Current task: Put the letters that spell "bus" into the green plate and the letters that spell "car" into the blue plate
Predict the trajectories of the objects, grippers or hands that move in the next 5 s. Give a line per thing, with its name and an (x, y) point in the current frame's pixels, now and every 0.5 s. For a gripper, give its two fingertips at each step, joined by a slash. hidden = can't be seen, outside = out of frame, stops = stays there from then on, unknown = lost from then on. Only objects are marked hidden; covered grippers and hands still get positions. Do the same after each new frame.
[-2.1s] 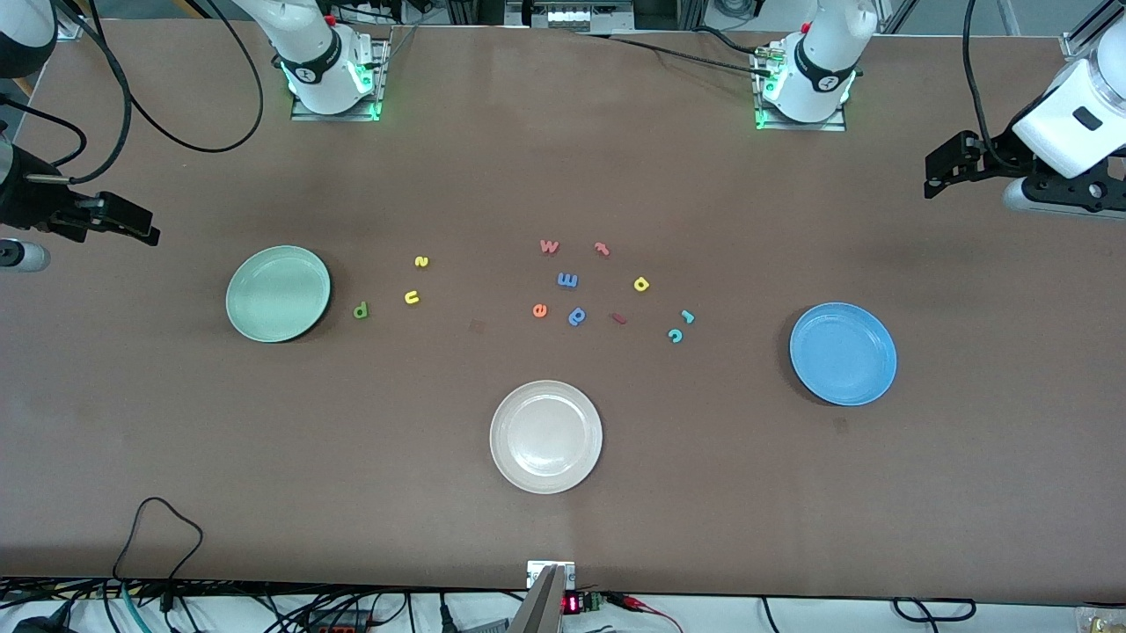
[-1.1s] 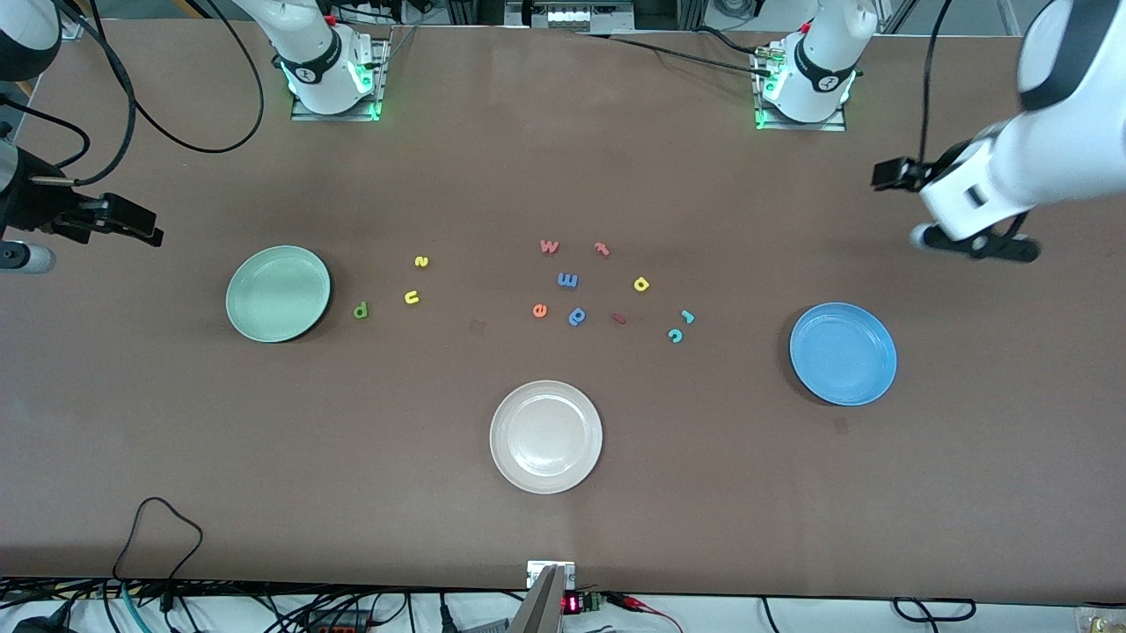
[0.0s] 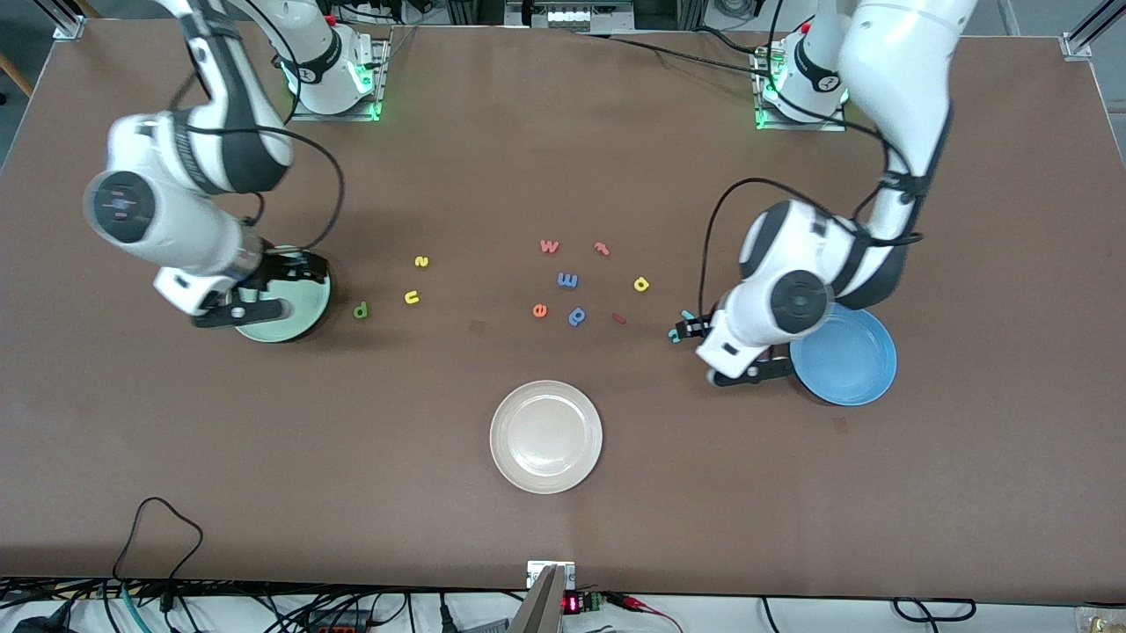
green letter b: (361, 311) (361, 311) hidden hidden hidden hidden hidden hidden hidden (296, 311) (296, 311)
robot's left gripper: (690, 331)/(732, 323) (664, 325)/(700, 331) (654, 319)/(679, 334) (659, 319)/(681, 336) (666, 326)/(687, 344) (665, 327)/(686, 345) (670, 331)/(680, 340) (764, 336)/(777, 343) (824, 335)/(837, 340) (796, 330)/(831, 342) (720, 321)/(751, 316)
robot's right gripper: (266, 286)/(318, 279) (324, 307)/(362, 299) (342, 316)/(368, 309) (349, 314)/(374, 308) (349, 312)/(372, 307) (353, 312)/(365, 308) (353, 316)/(365, 313) (296, 311)/(310, 309) (253, 300)/(282, 297) (270, 303)/(318, 299) (371, 288)/(402, 285)

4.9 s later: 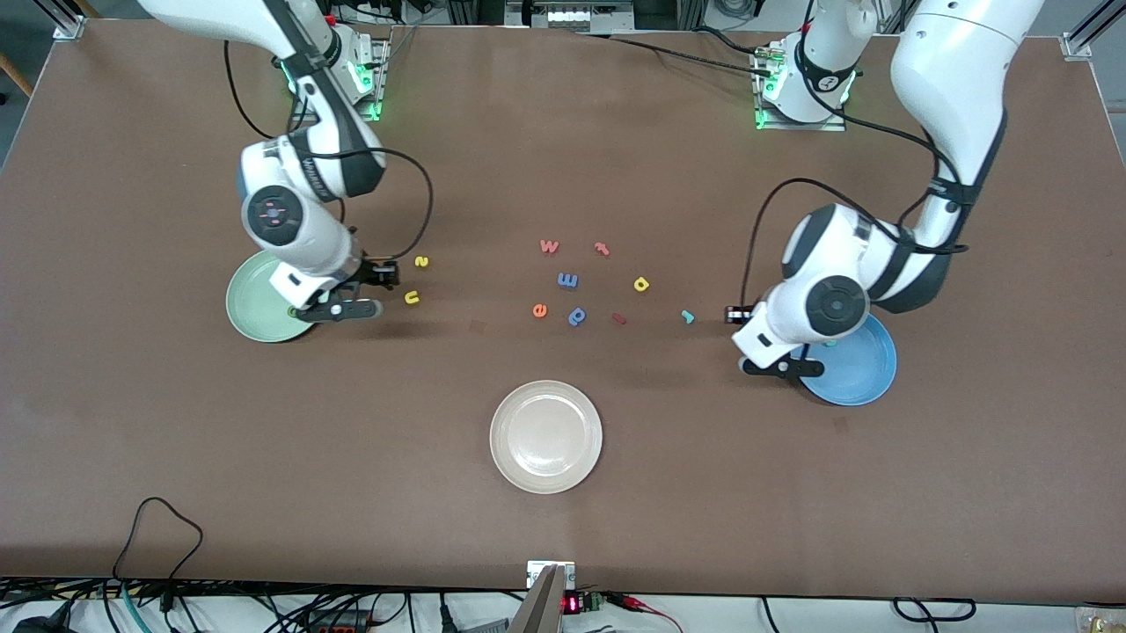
yellow letter u: (412, 297) (412, 297) (412, 297) (412, 297) hidden hidden hidden hidden hidden (276, 294) (276, 294)
teal letter r: (688, 316) (688, 316) hidden hidden hidden hidden hidden hidden (818, 346) stops
robot's left gripper: (734, 319)/(769, 319) (676, 327)/(698, 318) (669, 323)/(690, 315) (675, 314)/(696, 306) (682, 312)/(687, 311) (716, 313)/(721, 312) (811, 338)/(816, 338) (794, 339)/(826, 337) (692, 309)/(741, 308) (631, 296)/(673, 289) (628, 290)/(652, 284)
robot's right gripper: (358, 288)/(391, 286) (398, 292)/(425, 287) (402, 295)/(425, 290) (403, 298)/(424, 292) (404, 300)/(424, 294) (404, 300)/(423, 295) (406, 300)/(419, 297) (398, 308)/(411, 305) (289, 300)/(303, 299) (261, 287)/(279, 286) (261, 294)/(308, 289)

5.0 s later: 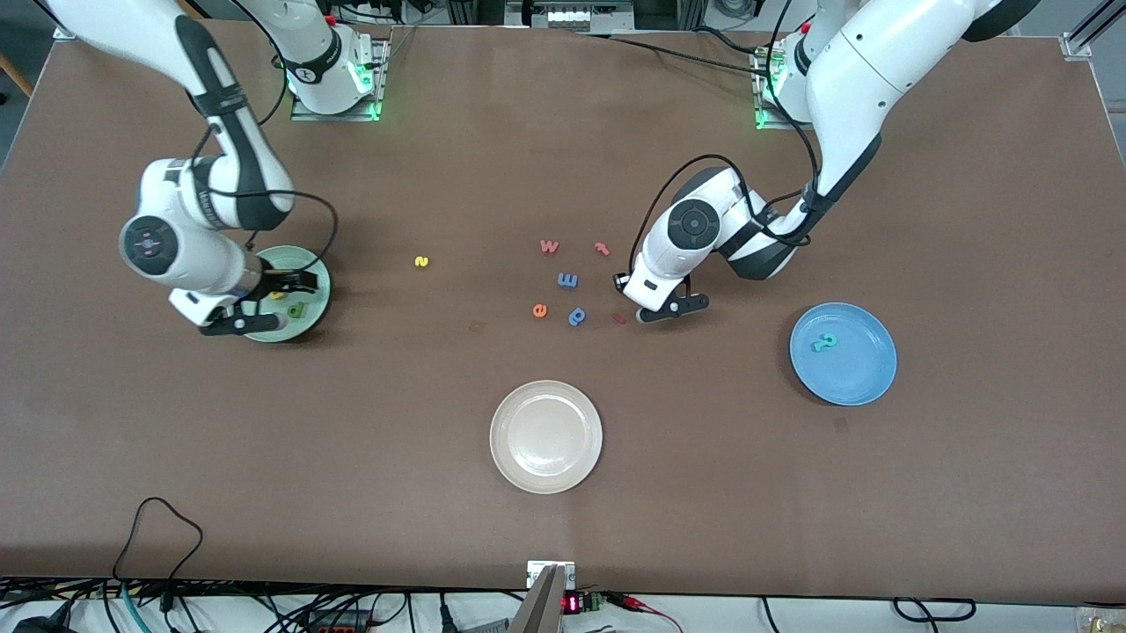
yellow letter s: (420, 262) (420, 262) (420, 262) (420, 262) (420, 262) (420, 262) (420, 262) (420, 263) (407, 270) (341, 284) (321, 290)
robot's left gripper: (629, 290)/(652, 284) (633, 288)/(653, 283) (634, 286)/(648, 283) (665, 289)/(679, 285) (752, 312)/(769, 310) (840, 343)/(857, 344) (824, 340)/(856, 344) (834, 330)/(891, 336) (870, 305)/(936, 316) (903, 265)/(973, 276) (901, 233)/(970, 245)
robot's right gripper: (266, 294)/(312, 289) (367, 272)/(401, 271) (390, 263)/(417, 262) (406, 261)/(433, 260) (406, 260)/(433, 260) (409, 258)/(435, 260) (412, 258)/(435, 259) (420, 259)/(433, 259) (406, 265)/(418, 266) (315, 284)/(329, 284) (273, 286)/(299, 284)

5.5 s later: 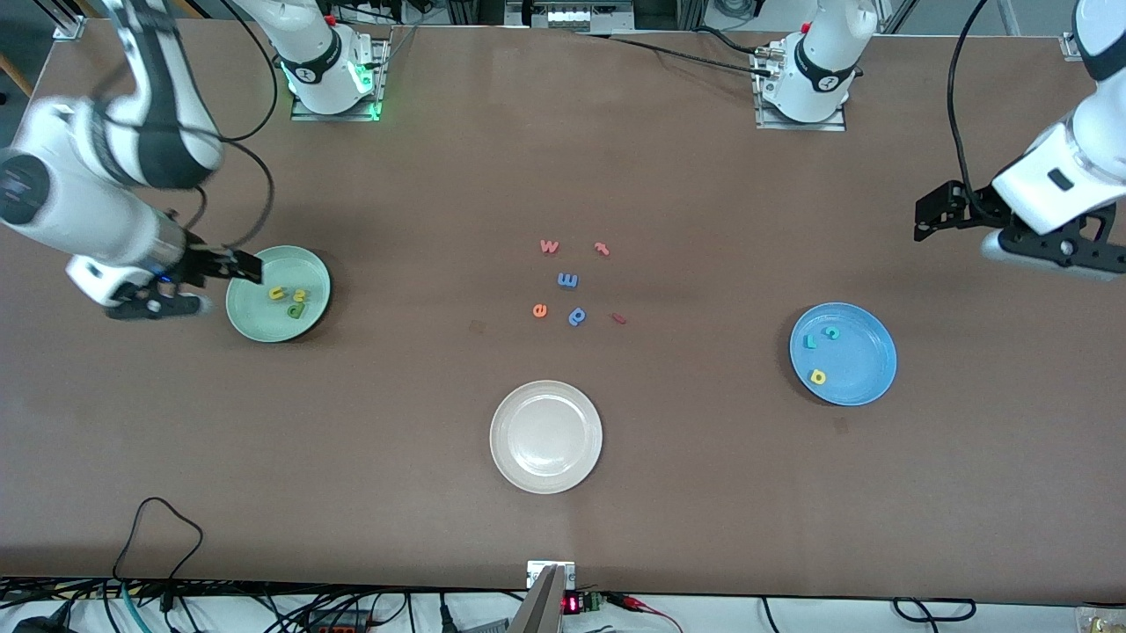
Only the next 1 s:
robot's right gripper: (204, 282)/(257, 279) (113, 236)/(179, 233) (107, 236)/(174, 233)

